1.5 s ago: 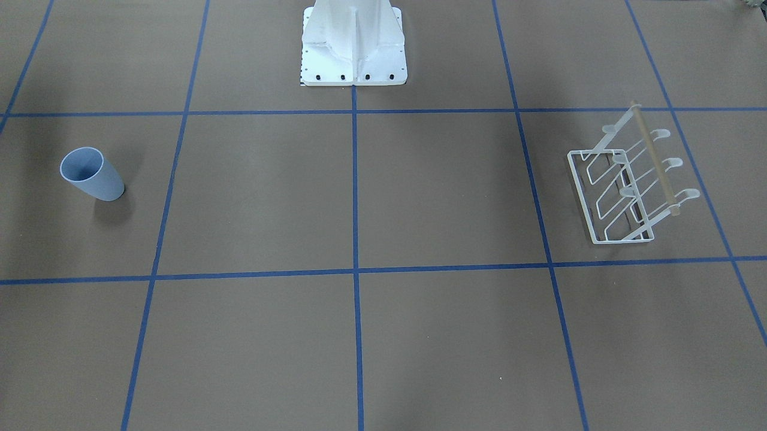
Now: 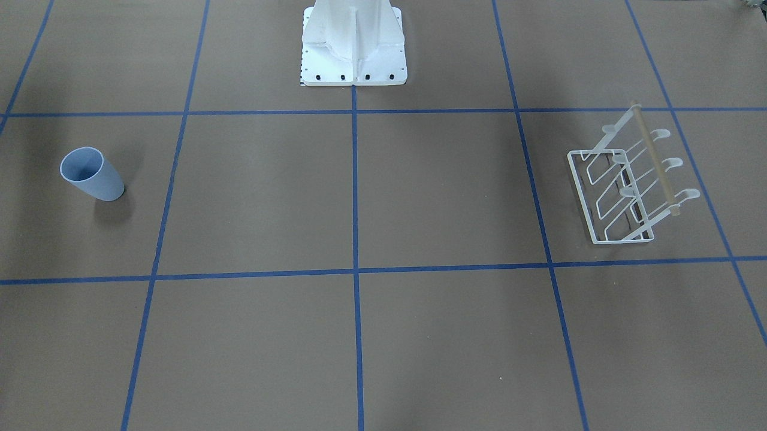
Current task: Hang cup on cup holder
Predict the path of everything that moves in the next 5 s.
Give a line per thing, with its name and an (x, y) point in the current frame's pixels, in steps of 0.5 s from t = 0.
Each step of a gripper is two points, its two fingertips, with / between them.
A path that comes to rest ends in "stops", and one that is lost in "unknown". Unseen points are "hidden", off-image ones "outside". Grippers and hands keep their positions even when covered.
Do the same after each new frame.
robot's right gripper: outside outside outside outside (11, 175)/outside (53, 157)/(7, 182) (65, 158)/(20, 182) (77, 162)/(35, 185) (81, 168)/(46, 188) (75, 176)/(60, 184) (64, 172)/(62, 173)

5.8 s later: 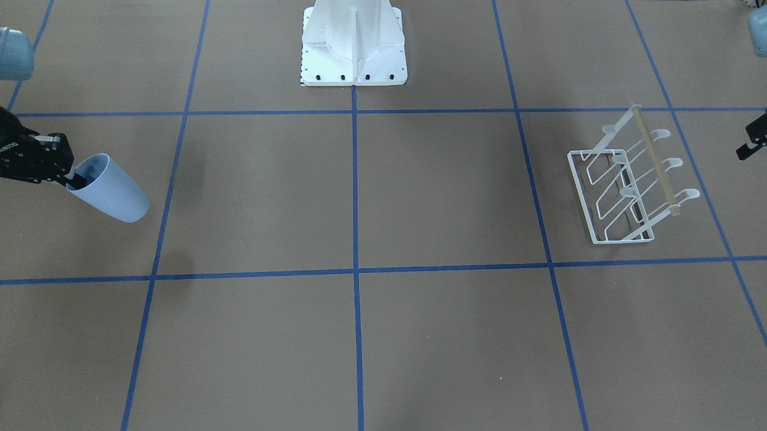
light blue cup: (108, 188) (158, 186) (207, 181) (257, 151) (302, 119) (324, 87) (338, 67) (351, 50) (358, 37) (364, 26) (368, 23)
robot's left gripper: outside/(743, 156) (734, 183)/(691, 175) (647, 190)/(610, 183) (537, 183)/(504, 176) (479, 161)/(456, 154) (458, 152)/(448, 145) (425, 111)/(425, 97) (413, 75)/(422, 58) (408, 63)/(419, 47) (398, 47)/(407, 32) (394, 35)/(402, 20)
robot's right gripper: (80, 189)/(78, 190) (119, 195)/(117, 196) (185, 181)/(183, 181) (246, 154)/(245, 154) (280, 119)/(279, 120) (303, 84)/(302, 85) (320, 62)/(320, 63) (326, 54)/(326, 55) (330, 42)/(329, 43) (339, 30)/(338, 31) (344, 27)/(343, 28)

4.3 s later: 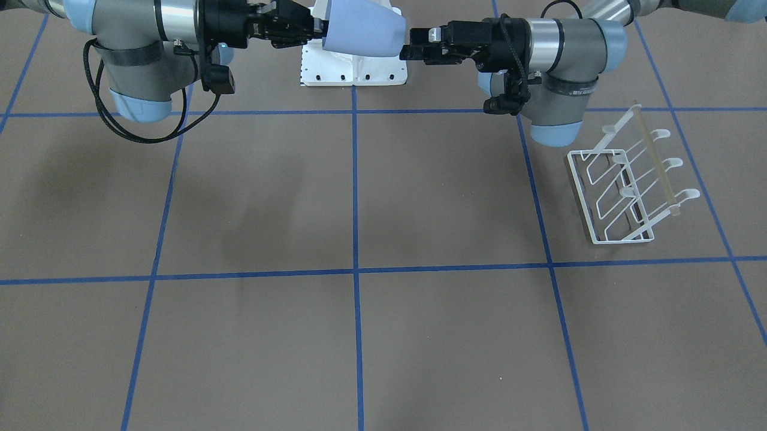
light blue cup: (363, 28) (367, 24) (370, 21) (372, 19) (374, 17) (378, 16) (391, 28) (423, 65) (463, 107) (572, 182) (627, 186)
robot's left gripper: (400, 53)/(409, 37) (395, 37)/(405, 22) (390, 32)/(398, 17) (389, 28)/(399, 15) (390, 28)/(399, 16) (393, 26)/(400, 16) (398, 27)/(406, 18) (416, 49)/(428, 34) (473, 108)/(479, 89) (595, 176)/(587, 165) (684, 196)/(664, 189)
robot's right gripper: (337, 32)/(336, 33) (341, 27)/(341, 29) (349, 23)/(349, 25) (352, 22)/(352, 23) (353, 20)/(353, 21) (352, 16)/(350, 23) (320, 9)/(320, 37) (263, 30)/(268, 63) (188, 93)/(184, 130) (109, 174)/(88, 204) (36, 218)/outside

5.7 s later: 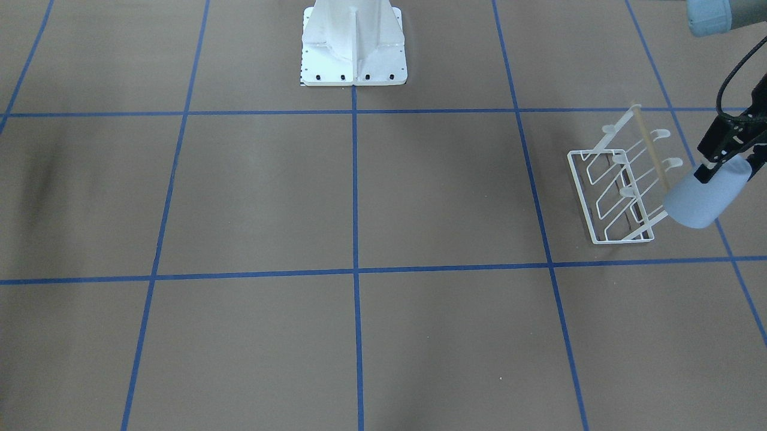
light blue cup: (706, 193) (680, 177) (655, 161) (643, 160) (642, 170) (641, 180) (640, 185) (639, 188) (634, 193) (630, 196) (625, 197)
robot's left gripper: (739, 180)/(702, 180) (715, 161)/(680, 163) (680, 144)/(645, 146) (674, 151)/(637, 154) (672, 163)/(634, 165) (670, 171)/(634, 172) (669, 176)/(633, 177) (668, 179)/(632, 181) (664, 186)/(628, 187) (657, 187)/(622, 188) (659, 188)/(617, 188)

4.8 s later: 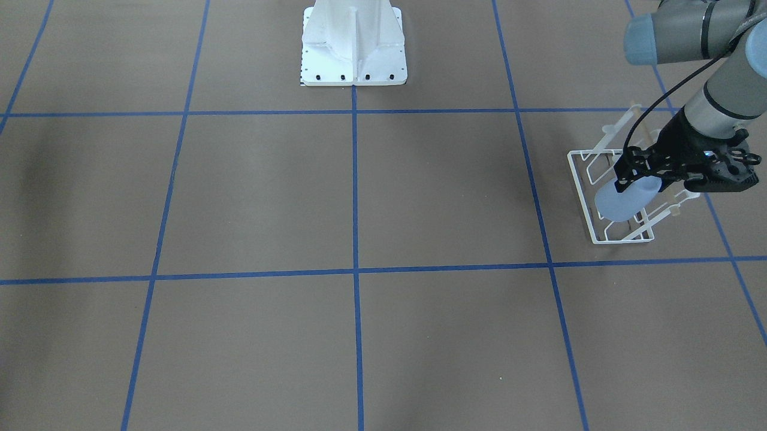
light blue cup: (628, 196) (621, 199) (614, 201) stops
robot's left gripper: (656, 189)/(620, 189) (661, 187)/(614, 186) (671, 178)/(621, 173) outside/(712, 169) outside outside outside stops

